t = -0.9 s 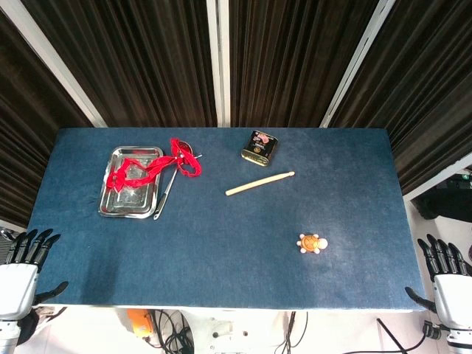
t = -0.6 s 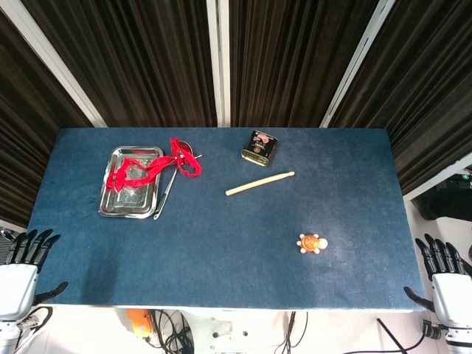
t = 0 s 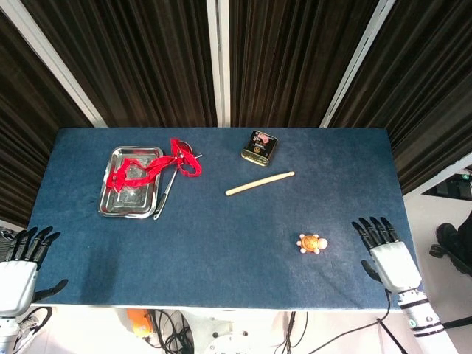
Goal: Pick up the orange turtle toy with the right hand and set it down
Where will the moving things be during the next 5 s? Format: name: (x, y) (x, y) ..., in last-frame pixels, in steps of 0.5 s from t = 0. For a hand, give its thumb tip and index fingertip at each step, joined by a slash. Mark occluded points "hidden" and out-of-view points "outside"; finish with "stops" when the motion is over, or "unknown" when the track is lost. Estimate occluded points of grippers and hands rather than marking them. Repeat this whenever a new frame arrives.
orange turtle toy: (312, 243) (312, 243) (312, 243) (310, 246) (313, 245) (313, 243) (315, 243) (314, 241) (309, 234) (306, 229) (306, 229)
right robot hand: (362, 260)/(352, 223) (322, 253)/(305, 219) (311, 251)/(296, 222) (307, 251)/(299, 235) (310, 251)/(304, 234) (314, 252)/(301, 223) (312, 251)/(307, 237) (313, 250)/(307, 233) (316, 249)/(306, 219) (317, 243)/(304, 211) (312, 238)/(300, 217)

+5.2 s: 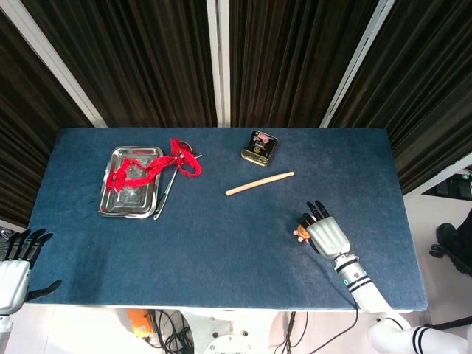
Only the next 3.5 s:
orange turtle toy: (305, 229) (305, 233) (310, 236) (315, 240) (316, 241) (315, 244) (319, 242) (326, 241)
right robot hand: (309, 238)/(299, 221) (305, 239)/(298, 226) (311, 243)/(304, 228) (318, 247)/(311, 228) (322, 248)/(313, 227) (320, 248)/(313, 232) (326, 249)/(318, 225) (337, 251)/(325, 215)

